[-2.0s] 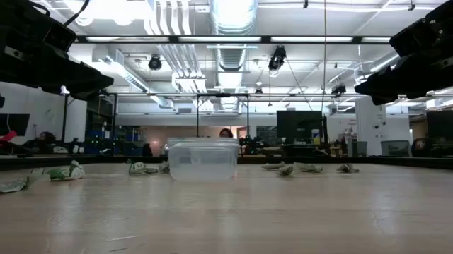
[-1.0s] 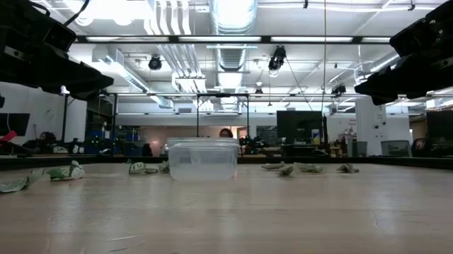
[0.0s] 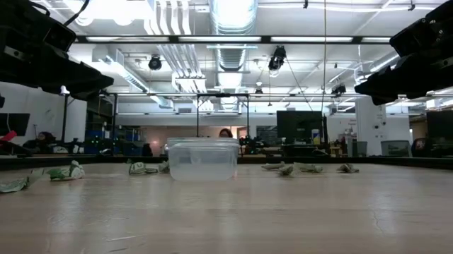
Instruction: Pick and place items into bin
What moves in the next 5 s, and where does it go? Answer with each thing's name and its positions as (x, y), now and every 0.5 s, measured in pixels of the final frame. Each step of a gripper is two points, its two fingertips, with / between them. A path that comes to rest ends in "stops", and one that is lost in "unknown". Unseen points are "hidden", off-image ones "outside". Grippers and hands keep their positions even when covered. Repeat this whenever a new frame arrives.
robot's right gripper: (359, 89)/(355, 91) (359, 89)/(355, 91) (359, 89)/(355, 91) (359, 89)/(355, 91) (359, 89)/(355, 91) (359, 89)/(355, 91) (359, 89)/(355, 91) (357, 81)/(353, 83) (357, 81)/(353, 84) (342, 59)/(341, 60) (351, 53)/(350, 55)

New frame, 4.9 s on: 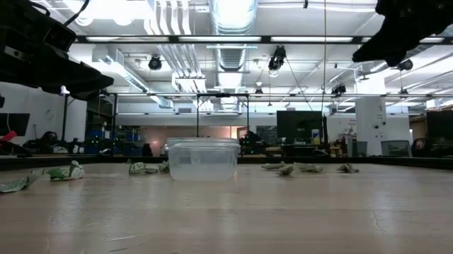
crumpled dollar bill: (348, 169) (348, 169) (348, 169) (348, 169) (348, 169) (348, 169) (348, 169) (347, 168) (347, 168) (342, 166) (334, 164)
robot's right gripper: (354, 58)/(354, 60) (346, 71)/(345, 72) (348, 90)/(346, 92) (351, 114)/(348, 115) (346, 126)/(344, 126) (349, 140)/(347, 140) (354, 152)/(350, 153) (355, 164)/(351, 166) (343, 151)/(342, 154) (350, 171)/(349, 172) (339, 167)/(338, 167)

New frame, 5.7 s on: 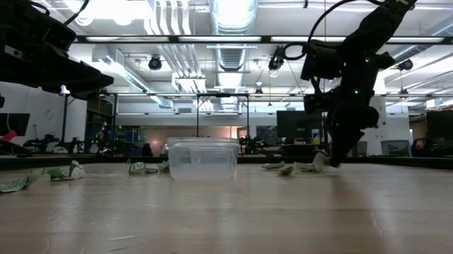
crumpled dollar bill: (322, 160) (282, 127) (259, 94) (240, 100) (221, 110) (215, 111) (212, 130) (206, 159) stops
robot's right gripper: (335, 164)/(335, 164) (284, 138)/(284, 138) (262, 97)/(262, 97) (240, 116)/(240, 116) (220, 108)/(220, 108) (215, 118)/(215, 118) (217, 120)/(217, 123) (247, 114)/(243, 120) (303, 134)/(290, 135) (319, 152)/(303, 152) (320, 172)/(302, 171)

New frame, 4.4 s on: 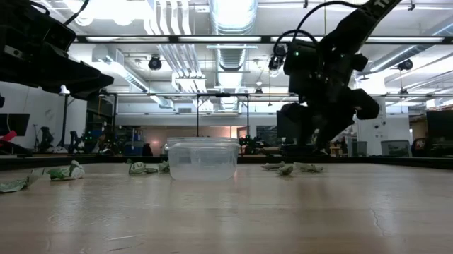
crumpled dollar bill: (309, 168) (309, 167) (289, 156) (269, 145) (241, 117) (235, 109) (227, 114) (222, 117) (222, 121) (221, 144) (220, 157)
robot's right gripper: (317, 148)/(301, 148) (321, 169)/(304, 169) (310, 171)/(307, 170) (273, 148)/(273, 148) (240, 118)/(240, 118) (227, 112)/(227, 112) (219, 120)/(219, 120) (219, 120)/(219, 120) (218, 119)/(219, 121) (218, 115)/(219, 120) (240, 121)/(237, 126)

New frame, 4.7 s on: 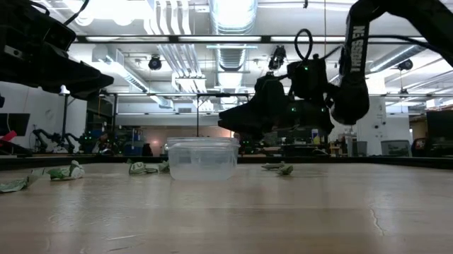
crumpled dollar bill: (286, 170) (286, 170) (286, 170) (286, 170) (285, 170) (284, 171) (285, 171) (290, 171) (290, 171) (287, 171) (277, 159)
robot's right gripper: (220, 116)/(219, 123) (261, 114)/(257, 120) (282, 110)/(276, 118) (292, 118)/(284, 125) (286, 145)/(280, 149) (282, 169)/(276, 172) (287, 173)/(281, 175) (280, 142)/(275, 146) (297, 153)/(288, 154) (295, 176)/(289, 175) (270, 162)/(270, 162)

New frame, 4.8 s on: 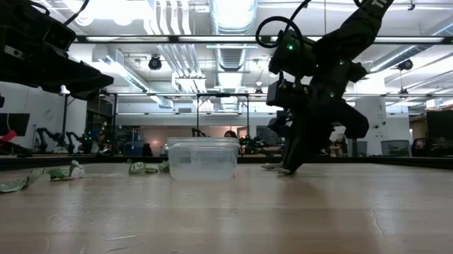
crumpled dollar bill: (286, 171) (263, 142) (241, 114) (231, 124) (223, 129) (216, 148) (213, 161) stops
crumpled dollar bill: (273, 166) (273, 166) (273, 166) (273, 166) (273, 166) (273, 166) (273, 166) (273, 166) (273, 166) (273, 166) (257, 146)
robot's right gripper: (288, 171)/(288, 171) (251, 148)/(251, 148) (241, 117)/(241, 117) (230, 121)/(230, 121) (220, 123)/(220, 123) (217, 126)/(218, 129) (220, 127)/(221, 131) (260, 128)/(259, 130) (270, 162)/(271, 163) (274, 174)/(274, 174) (259, 152)/(259, 152)

